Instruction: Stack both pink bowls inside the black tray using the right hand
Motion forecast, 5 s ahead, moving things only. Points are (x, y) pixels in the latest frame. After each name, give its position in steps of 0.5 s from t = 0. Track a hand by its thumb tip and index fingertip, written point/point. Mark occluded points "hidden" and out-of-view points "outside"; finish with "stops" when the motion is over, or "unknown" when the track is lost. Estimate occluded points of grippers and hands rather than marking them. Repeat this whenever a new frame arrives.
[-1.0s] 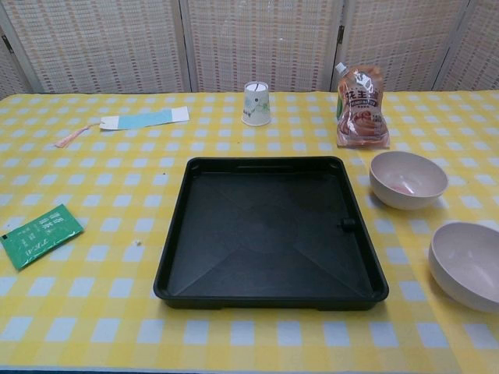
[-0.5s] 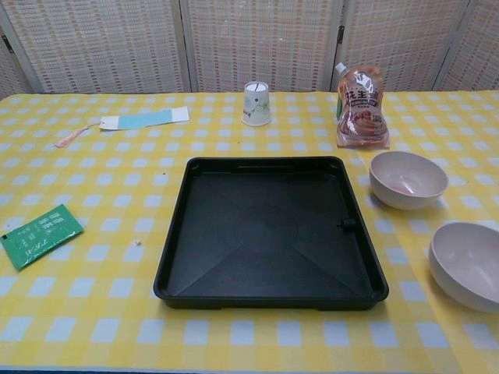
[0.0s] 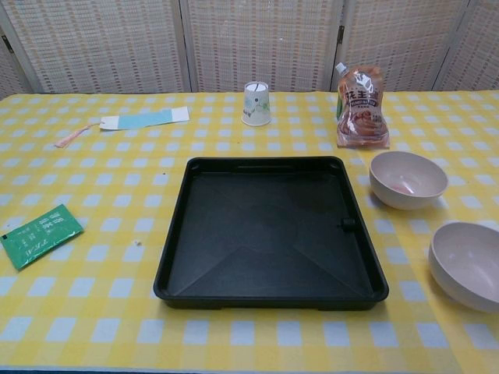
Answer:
pink bowl: (477, 266) (477, 266) (476, 264) (470, 243) (413, 192) (316, 194) (278, 203) (274, 204) stops
right robot hand: outside outside outside (497, 267)/(497, 252) (450, 223)/(448, 215) (350, 218)/(346, 211) (308, 221)/(283, 203) (386, 187)/(340, 143) (462, 185)/(421, 147) (453, 197)/(426, 174) (432, 202)/(422, 190)

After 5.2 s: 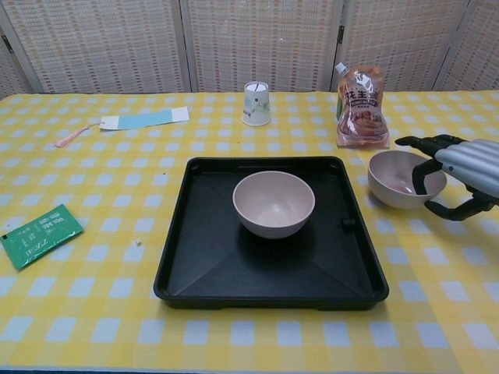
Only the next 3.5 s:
pink bowl with reddish inner base: (406, 179) (388, 167) (319, 151) (277, 172) (272, 185) (272, 192) stops
right robot hand: (425, 203)/(422, 196) (416, 186)/(412, 178) (351, 172)/(347, 164) (306, 193)/(302, 185) (301, 206)/(297, 199) (306, 215)/(295, 204) (313, 218)/(292, 204) outside

